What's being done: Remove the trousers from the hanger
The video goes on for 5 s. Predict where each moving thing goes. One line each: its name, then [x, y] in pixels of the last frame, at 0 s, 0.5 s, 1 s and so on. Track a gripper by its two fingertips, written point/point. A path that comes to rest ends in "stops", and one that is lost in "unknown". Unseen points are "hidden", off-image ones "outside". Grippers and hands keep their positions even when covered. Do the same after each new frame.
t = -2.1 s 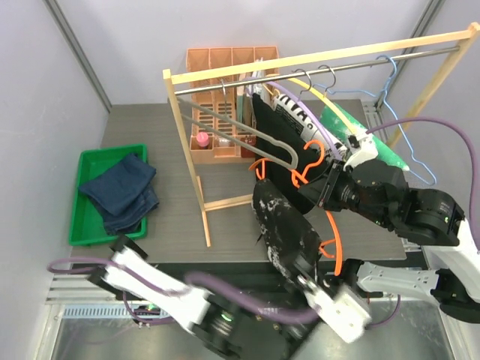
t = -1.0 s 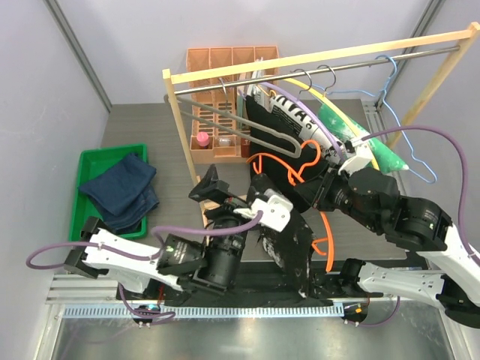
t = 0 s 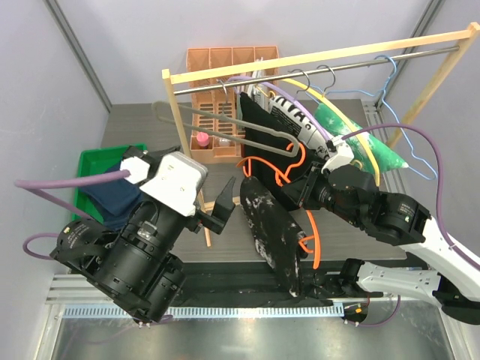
black and white patterned trousers: [272, 232] [270, 231] [269, 230] [273, 229] [274, 227] [274, 225] [273, 222] [272, 219] [270, 222] [273, 228] [275, 230]
orange plastic hanger: [285, 196] [282, 196] [282, 194] [289, 192] [296, 191] [300, 191] [298, 189] [297, 188] [296, 193] [297, 197] [295, 200]
robot's left gripper: [182, 146]/[232, 175] [173, 90]/[224, 119] [264, 174]/[288, 205] [259, 211]/[284, 227] [273, 228]/[299, 248] [272, 227]/[300, 244] [271, 223]/[298, 236] [280, 223]/[283, 224] [278, 226]/[279, 227] [286, 230]/[287, 231] [285, 229]/[285, 230]
robot's right gripper: [286, 188]/[288, 188] [282, 187]/[285, 187] [281, 184]/[284, 185] [296, 180]/[298, 181] [301, 179]/[303, 180] [304, 179]/[307, 180] [303, 179]/[306, 180] [302, 179]/[304, 180] [302, 184]/[304, 185] [300, 188]/[302, 189] [297, 191]/[299, 191]

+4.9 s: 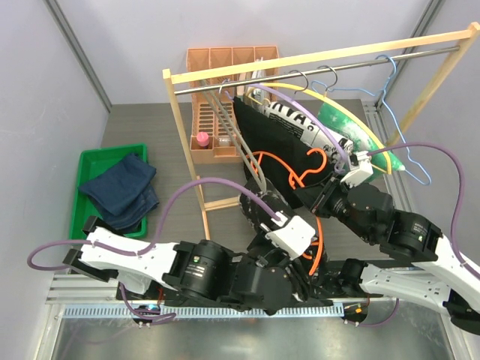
black and white patterned trousers: [276, 232] [263, 219] [244, 218] [228, 220] [216, 220] [201, 221] [191, 213] [188, 205] [182, 226] [183, 207] [172, 197]
orange plastic hanger: [295, 199] [298, 206] [303, 211] [307, 210] [308, 211] [307, 213] stops
grey hanger: [233, 130] [218, 129] [187, 124] [184, 111] [190, 101] [189, 111] [191, 112] [199, 110] [202, 118] [203, 120] [209, 118]
robot's left gripper: [287, 231]/[287, 232] [257, 199]/[257, 200] [236, 188]/[237, 188] [211, 197]/[211, 197] [194, 194]/[195, 194] [178, 195]/[179, 196] [168, 187]/[169, 187] [183, 180]/[183, 180] [168, 205]/[169, 206] [170, 186]/[171, 186] [149, 170]/[150, 170]
robot's right gripper: [297, 190]/[300, 191] [299, 198]/[302, 198] [306, 203]/[309, 203] [311, 203]/[314, 202] [312, 205]/[315, 205] [310, 207]/[313, 206] stops

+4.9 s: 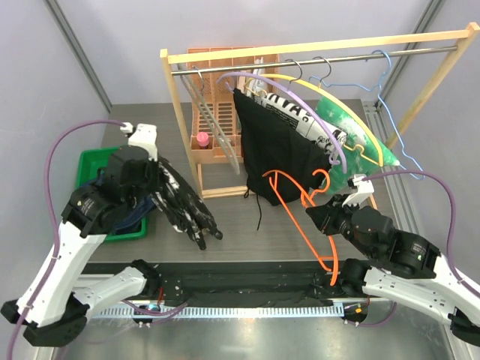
black and white patterned trousers: [176, 200] [137, 179] [102, 169] [104, 204] [106, 192] stops
orange plastic hanger: [306, 214] [302, 220] [298, 221] [298, 225] [296, 228] [308, 237] [319, 227] [300, 199] [274, 164] [257, 138] [252, 119]
robot's left gripper: [155, 171]/[155, 171] [114, 151]/[114, 151] [65, 148]/[65, 148] [95, 169]/[95, 168] [98, 162]/[99, 162] [99, 169]/[114, 157] [143, 169]/[163, 155] [170, 190]/[184, 181] [185, 205]/[197, 199] [186, 203]/[199, 199] [185, 199]/[198, 196]
robot's right gripper: [309, 209]/[311, 209] [303, 213]/[306, 213] [298, 214]/[300, 214] [298, 217]/[300, 216] [295, 221]/[298, 221] [305, 231]/[307, 229] [320, 220]/[321, 219] [299, 192]/[301, 190] [269, 156]/[272, 154] [256, 131]/[259, 130] [254, 114]/[257, 113]

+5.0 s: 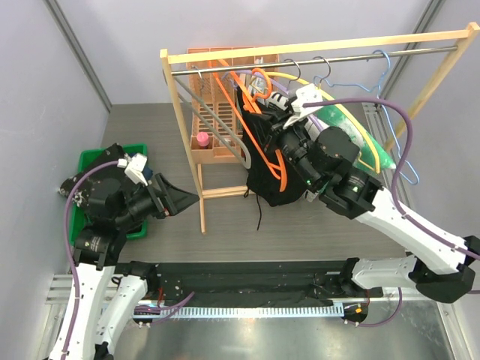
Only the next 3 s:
orange plastic hanger: [253, 120] [233, 105] [229, 96] [234, 101] [253, 119] [252, 120] [256, 121]
robot's left gripper: [185, 199]/[198, 196] [184, 198]/[197, 196] [184, 199]/[198, 197] [183, 198]/[198, 196] [179, 195]/[197, 192] [181, 200]/[200, 195] [198, 218]/[208, 211]
robot's right gripper: [254, 114]/[257, 113] [238, 107]/[241, 106] [234, 98]/[238, 96] [234, 102]/[244, 99] [251, 132]/[283, 120] [286, 198]/[307, 184] [279, 223]/[292, 224]

